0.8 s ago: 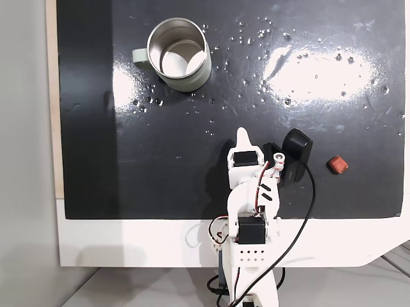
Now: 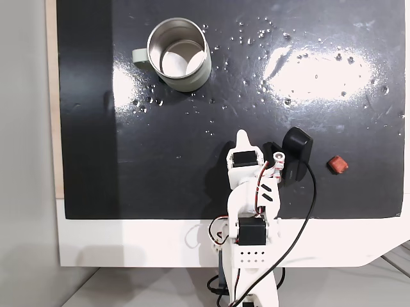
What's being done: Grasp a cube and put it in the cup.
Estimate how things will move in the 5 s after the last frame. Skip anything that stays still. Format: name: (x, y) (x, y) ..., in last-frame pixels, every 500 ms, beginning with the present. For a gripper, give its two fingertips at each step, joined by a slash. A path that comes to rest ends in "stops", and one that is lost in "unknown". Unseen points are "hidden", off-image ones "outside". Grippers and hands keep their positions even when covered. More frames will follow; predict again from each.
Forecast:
gripper: (245, 133)/(245, 133) (271, 92)/(271, 92) (349, 91)/(349, 91) (370, 124)/(370, 124) (368, 160)/(368, 160) (361, 175)/(361, 175) (354, 180)/(363, 171) (347, 183)/(367, 162) (338, 182)/(356, 163) (335, 180)/(350, 162) (332, 179)/(345, 163)

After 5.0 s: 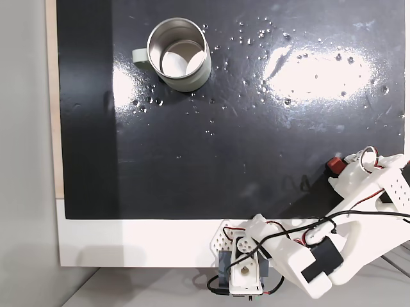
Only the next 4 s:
small red cube: (336, 166) (336, 164) (336, 161) (335, 151) (328, 133) (303, 84) hidden hidden hidden
gripper: (332, 179)/(345, 163) (332, 173)/(344, 160) (334, 171)/(339, 166) (338, 157)/(343, 151) (337, 149)/(342, 142) (310, 90)/(315, 82) (250, 37)/(251, 27) (170, 43)/(167, 36) (176, 45)/(171, 31)

